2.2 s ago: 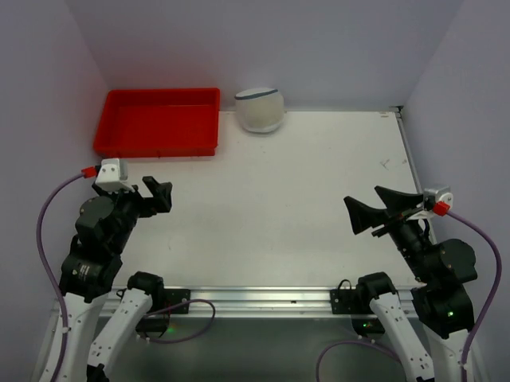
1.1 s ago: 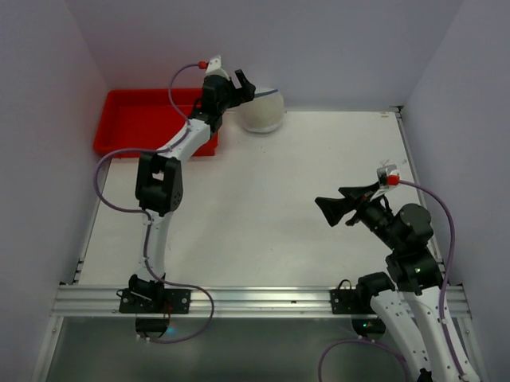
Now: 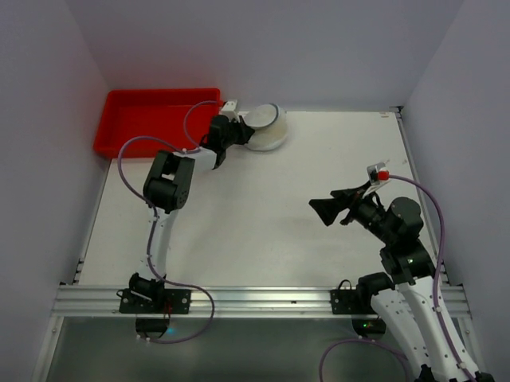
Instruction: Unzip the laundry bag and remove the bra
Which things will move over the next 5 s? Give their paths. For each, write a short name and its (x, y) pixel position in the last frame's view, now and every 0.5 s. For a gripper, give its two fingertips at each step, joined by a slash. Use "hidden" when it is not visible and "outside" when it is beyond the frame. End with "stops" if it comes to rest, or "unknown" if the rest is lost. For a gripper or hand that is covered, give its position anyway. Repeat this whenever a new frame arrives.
white mesh laundry bag: (265, 127) (269, 191) (259, 224) (257, 224) (264, 227) (270, 230) (270, 228) (267, 221) (265, 210) (266, 206) (266, 203)
robot's left gripper: (253, 131)/(254, 131) (248, 207)/(255, 209) (224, 209)/(247, 212) (227, 193)/(249, 195) (229, 220)/(248, 222) (228, 225)/(249, 227) (232, 224)/(252, 225) (228, 220)/(248, 220) (226, 217)/(243, 210) (246, 228)/(259, 218) (254, 223)/(263, 213)
robot's right gripper: (310, 200)/(330, 192) (308, 198)/(327, 197) (288, 214)/(305, 214) (269, 232)/(285, 232) (260, 188)/(277, 190) (279, 193)/(300, 190) (284, 224)/(304, 220) (281, 220)/(281, 220) (276, 206)/(276, 206) (276, 201)/(276, 201) (275, 200)/(275, 200)

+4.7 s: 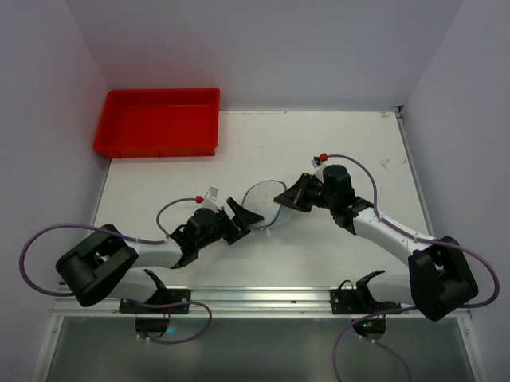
white mesh laundry bag: (266, 205) (266, 202) (265, 201) (265, 198) (263, 198) (262, 197) (261, 196) (262, 197) (261, 197) (263, 193) (264, 193)
robot's left gripper: (250, 228)/(262, 217) (255, 217)/(258, 214) (255, 205)/(256, 205) (262, 199)/(262, 198) (260, 202)/(261, 202) (260, 202)/(261, 201) (260, 200)/(261, 199) (258, 200)/(259, 199) (244, 202)/(245, 202) (224, 197)/(243, 189) (240, 207)/(252, 197)
robot's right gripper: (275, 200)/(275, 200) (277, 198)/(277, 198) (283, 201)/(293, 205) (269, 215)/(276, 213) (260, 218)/(266, 217) (260, 215)/(267, 213) (262, 211)/(265, 211) (268, 210)/(268, 210) (287, 213)/(287, 213) (264, 208)/(264, 208) (253, 209)/(253, 209)

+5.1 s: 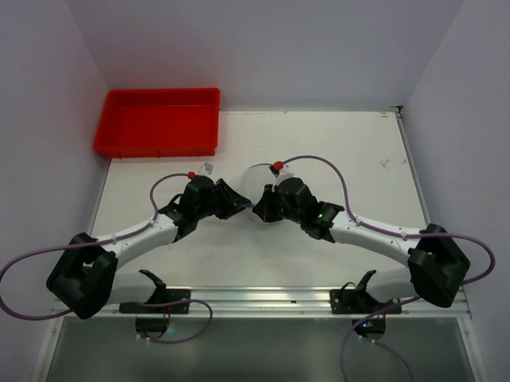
white mesh laundry bag: (264, 193) (266, 198) (261, 197) (261, 198) (261, 199) (259, 198) (258, 199) (257, 199) (253, 201) (242, 205) (241, 205)
robot's left gripper: (245, 205)/(249, 201) (241, 191)/(241, 191) (221, 192)/(240, 184) (238, 203)/(251, 195) (244, 194)/(244, 194) (227, 181)/(242, 178) (233, 204)/(251, 195) (246, 195)/(246, 195) (234, 196)/(234, 196) (221, 212)/(234, 208) (210, 196)/(230, 189)
robot's right gripper: (254, 209)/(254, 209) (278, 212)/(278, 212) (260, 211)/(260, 211) (252, 208)/(252, 208) (265, 210)/(265, 210) (269, 214)/(269, 214) (249, 215)/(249, 215) (254, 216)/(254, 216) (284, 206)/(284, 206) (268, 206)/(285, 199) (255, 204)/(278, 197)

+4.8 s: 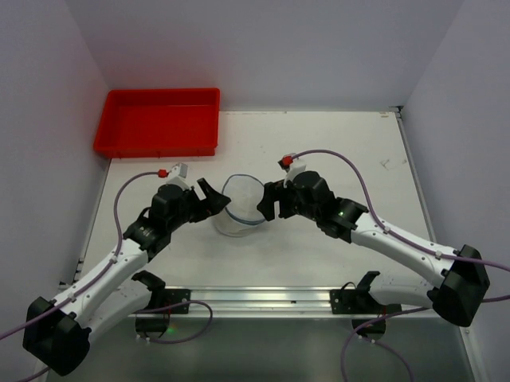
white mesh laundry bag: (241, 205) (241, 205) (242, 205) (243, 205) (254, 210) (260, 212) (260, 211) (261, 210) stops
robot's left gripper: (210, 206)/(229, 199) (218, 194)/(237, 187) (229, 188)/(247, 182) (245, 179)/(263, 175) (276, 175)/(297, 175) (235, 188)/(260, 186) (219, 193)/(244, 191) (216, 194)/(241, 192) (229, 188)/(253, 187) (238, 200)/(259, 200) (243, 206)/(262, 207)
robot's right gripper: (258, 207)/(278, 199) (258, 202)/(283, 197) (269, 206)/(295, 202) (276, 207)/(302, 203) (295, 210)/(321, 209) (273, 204)/(298, 204) (261, 194)/(278, 192) (261, 201)/(266, 200) (264, 194)/(264, 194) stops

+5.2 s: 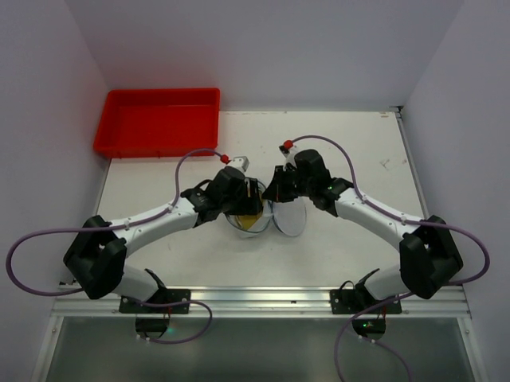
white mesh laundry bag: (265, 208) (265, 211) (276, 214) (276, 214) (276, 213) (276, 214) (276, 215) (274, 215) stops
yellow bra: (248, 211) (246, 212) (258, 202) (217, 152) (188, 107) (162, 110) (141, 125) (135, 133) stops
robot's left gripper: (244, 207)/(262, 207) (250, 212)/(250, 212) (253, 197)/(253, 197) (219, 117)/(219, 117) (186, 104)/(186, 104) (157, 96)/(157, 96) (132, 121)/(133, 120) (124, 123)/(145, 107) (229, 170)/(252, 171) (248, 202)/(269, 207) (249, 205)/(267, 211)
robot's right gripper: (263, 195)/(263, 195) (266, 198)/(266, 198) (275, 200)/(275, 200) (278, 202)/(278, 202) (278, 202)/(278, 202) (277, 204)/(277, 204) (276, 205)/(276, 205) (275, 205)/(275, 205) (272, 198)/(272, 198) stops

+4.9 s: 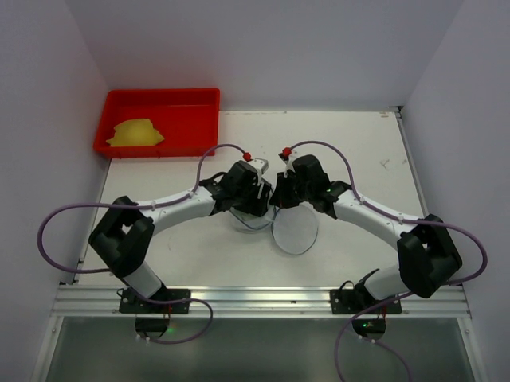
pale green bra: (253, 206) (253, 205) (250, 201) (250, 198) (241, 171) (230, 136) (188, 83) (179, 104) (179, 120) stops
robot's left gripper: (249, 204)/(266, 210) (259, 213)/(259, 213) (258, 206)/(258, 206) (256, 204)/(256, 204) (252, 197)/(252, 197) (253, 158)/(253, 158) (193, 73)/(193, 73) (171, 94)/(171, 94) (184, 125)/(188, 124) (190, 107)/(214, 103) (216, 185)/(236, 184)
robot's right gripper: (271, 201)/(271, 201) (271, 201)/(273, 201) (270, 206)/(279, 204) (265, 205)/(272, 205) (269, 207)/(269, 207) (271, 206)/(271, 206) (273, 205)/(273, 205) (268, 202)/(286, 200) (270, 204)/(290, 201) (283, 196)/(305, 196) (313, 212)/(334, 223)

